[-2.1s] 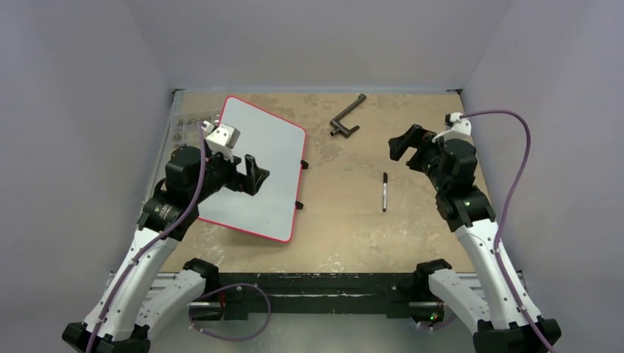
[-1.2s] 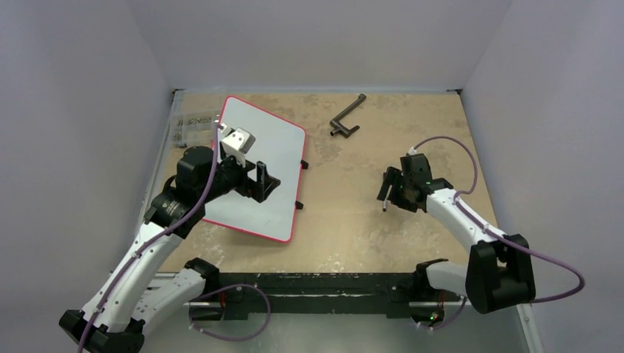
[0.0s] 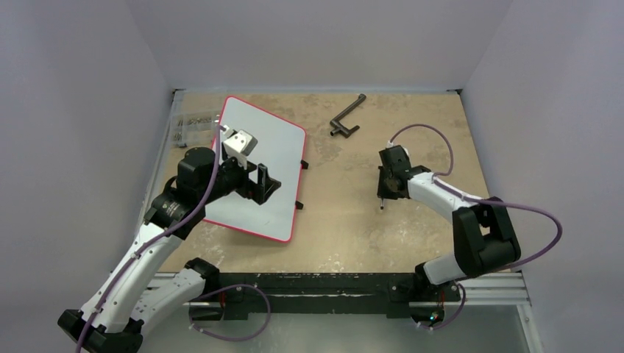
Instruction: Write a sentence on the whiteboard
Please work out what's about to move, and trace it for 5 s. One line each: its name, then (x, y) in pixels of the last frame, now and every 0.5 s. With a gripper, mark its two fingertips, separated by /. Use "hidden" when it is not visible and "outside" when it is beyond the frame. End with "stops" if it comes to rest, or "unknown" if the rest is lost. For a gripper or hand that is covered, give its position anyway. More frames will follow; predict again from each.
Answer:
white marker pen: (383, 191) (356, 160) (338, 172) (320, 185) (308, 192) (305, 190) (303, 188) (303, 180) (310, 149) (319, 126) (316, 130)
black marker cap: (383, 175) (352, 141) (329, 156) (307, 171) (292, 180) (289, 178) (288, 177) (288, 172) (290, 143) (293, 122) (291, 127)
robot's left gripper: (257, 166)/(280, 182) (265, 158)/(285, 175) (273, 162)/(289, 177) (269, 173)/(284, 183) (278, 172)/(288, 177) (287, 177)/(291, 178) (290, 177)/(292, 178) (291, 174)/(293, 174) (289, 134)/(291, 134) (297, 120)/(298, 121) (295, 125)/(296, 126)
robot's right gripper: (382, 194)/(383, 195) (357, 165)/(358, 165) (334, 167)/(335, 166) (320, 191)/(320, 190) (311, 199)/(312, 197) (308, 195)/(308, 194) (307, 193)/(308, 192) (303, 196)/(317, 168) (322, 141)/(337, 129) (315, 144)/(315, 136) (311, 141)/(308, 136)

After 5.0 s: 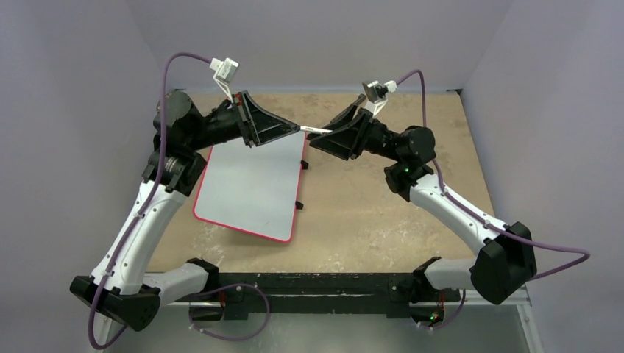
white marker pen: (316, 130) (315, 134) (314, 135) (314, 136) (313, 137) (313, 137) (311, 137) (309, 144) (306, 143) (328, 126) (365, 125)
black marker cap: (292, 127) (291, 130) (290, 132) (290, 133) (290, 134) (290, 134) (288, 135) (285, 141) (268, 135) (271, 141) (314, 170)
robot's left gripper: (295, 125)/(296, 126) (294, 128)/(295, 129) (294, 132)/(294, 132) (293, 133)/(294, 134) (293, 132)/(294, 133) (293, 132)/(294, 133) (291, 134)/(292, 135) (286, 138)/(287, 139) (268, 128)/(269, 129) (267, 134)/(269, 135) (315, 166)/(317, 167)
robot's right gripper: (311, 141)/(308, 136) (313, 140)/(310, 136) (310, 138)/(308, 136) (308, 138)/(307, 136) (306, 138)/(305, 136) (306, 137)/(305, 136) (304, 138)/(303, 138) (304, 143)/(304, 142) (305, 142)/(305, 141) (327, 121)/(328, 120) (359, 123)/(361, 123)

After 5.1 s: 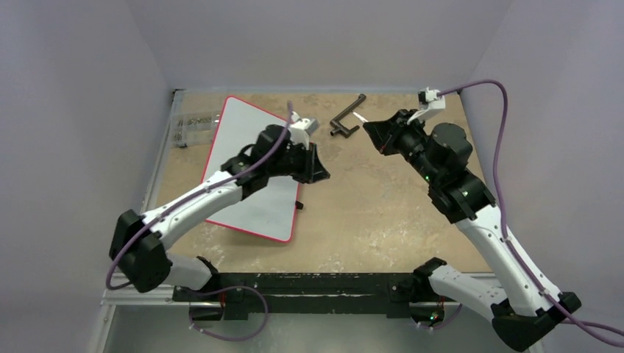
white marker pen: (373, 126) (383, 134) (380, 137) (381, 138) (377, 140) (366, 143) (359, 148) (360, 151) stops
black marker cap: (325, 176) hidden hidden (361, 201) (360, 199) (360, 199) (360, 199) (360, 199) (361, 200) stops
red-framed whiteboard: (253, 170) (253, 170) (253, 170) (253, 170) (253, 170) (254, 169) (259, 168) (283, 167) (294, 168) (304, 169) (311, 170)
robot's left gripper: (326, 174)/(329, 175) (358, 186)/(361, 188) (360, 178)/(369, 182) (349, 171)/(362, 178) (267, 142)/(292, 146) (209, 146)/(231, 140) (220, 143)/(238, 137) (255, 132)/(273, 130) (289, 126)/(306, 128) (292, 125)/(312, 128) (258, 128)/(275, 128)
robot's right gripper: (367, 122)/(369, 122) (378, 129)/(381, 129) (376, 133)/(378, 133) (377, 135)/(379, 135) (377, 137)/(379, 137) (359, 143)/(361, 143) (355, 146)/(357, 146) (356, 149)/(358, 149) stops

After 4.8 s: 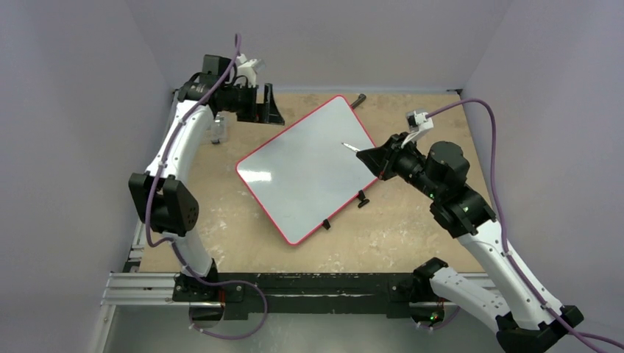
white marker pen: (363, 152) (355, 155) (349, 158) (347, 160) (348, 162) (344, 165) (326, 175) (298, 181) (284, 180) (279, 176) (282, 181)
robot's left gripper: (266, 120)/(284, 122) (262, 137)/(276, 138) (265, 141)/(274, 141) (265, 146)/(273, 145) (272, 154)/(276, 153) (277, 153)/(277, 153) stops
robot's right gripper: (360, 151)/(362, 151) (352, 155)/(354, 154) (347, 156)/(348, 155) (344, 158)/(346, 157) (344, 162)/(345, 161) (343, 164)/(345, 163) (324, 175)/(325, 174) (295, 182)/(296, 181) (280, 180)/(281, 179) (276, 175)/(277, 174) (275, 175)/(276, 173)

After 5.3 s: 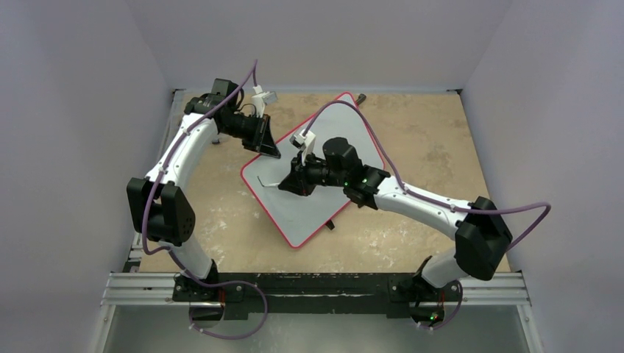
white marker pen: (284, 184) (281, 181) (279, 178) (277, 175) (278, 175) (284, 177) (291, 183) (293, 190) (289, 189) (288, 185) (289, 167)
robot's right gripper: (280, 184)/(281, 183) (285, 190)/(286, 189) (276, 174)/(277, 173) (274, 174)/(275, 173) (275, 174)/(276, 173) (280, 173)/(281, 172) (288, 182)/(289, 181) (288, 190)/(290, 189) (285, 190)/(286, 189) (283, 185)/(285, 184) (286, 167)/(287, 166)

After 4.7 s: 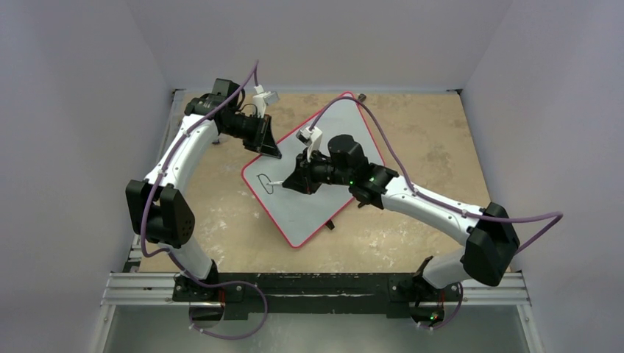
white marker pen: (288, 182) (289, 166) (290, 171) (298, 183) (297, 183) (295, 173) (294, 164) (299, 168) (304, 171) stops
robot's right gripper: (284, 182)/(286, 180) (285, 165)/(287, 164) (286, 169)/(287, 168) (296, 185)/(297, 184) (293, 182)/(294, 181) (286, 172)/(288, 171) (290, 163)/(291, 162) (293, 163)/(294, 162) (302, 168)/(303, 167) (303, 172)/(304, 170) (299, 173)/(300, 171)

